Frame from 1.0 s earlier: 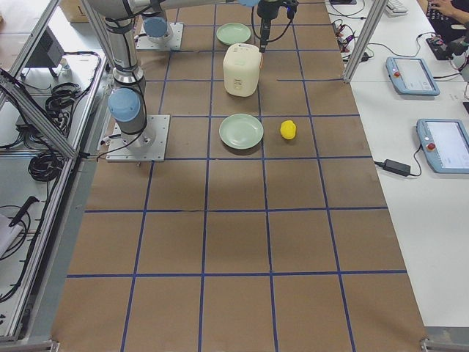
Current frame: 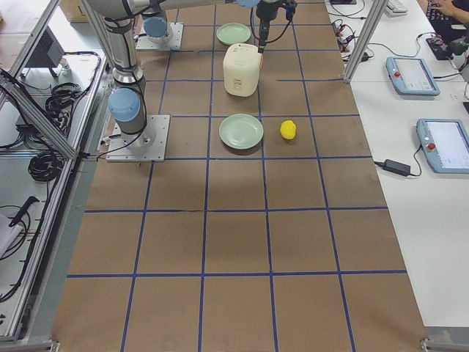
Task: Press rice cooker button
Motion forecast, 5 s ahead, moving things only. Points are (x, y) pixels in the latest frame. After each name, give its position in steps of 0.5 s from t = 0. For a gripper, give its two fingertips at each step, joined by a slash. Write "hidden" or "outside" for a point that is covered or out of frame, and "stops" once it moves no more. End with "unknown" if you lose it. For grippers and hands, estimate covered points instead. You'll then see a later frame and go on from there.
black robot gripper: (259, 53)/(262, 53) (259, 51)/(262, 51) (257, 46)/(260, 46) (251, 49)/(254, 49) (244, 53)/(247, 53) (242, 56)/(245, 56) (240, 59)/(243, 59) (238, 61)/(241, 61) (238, 61)/(241, 61) (244, 54)/(247, 54) (249, 48)/(252, 48)

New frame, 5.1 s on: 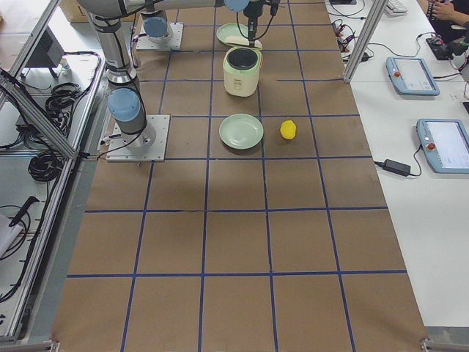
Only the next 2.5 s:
black robot gripper: (250, 47)/(253, 47) (257, 53)/(260, 53) (264, 59)/(267, 59) stops

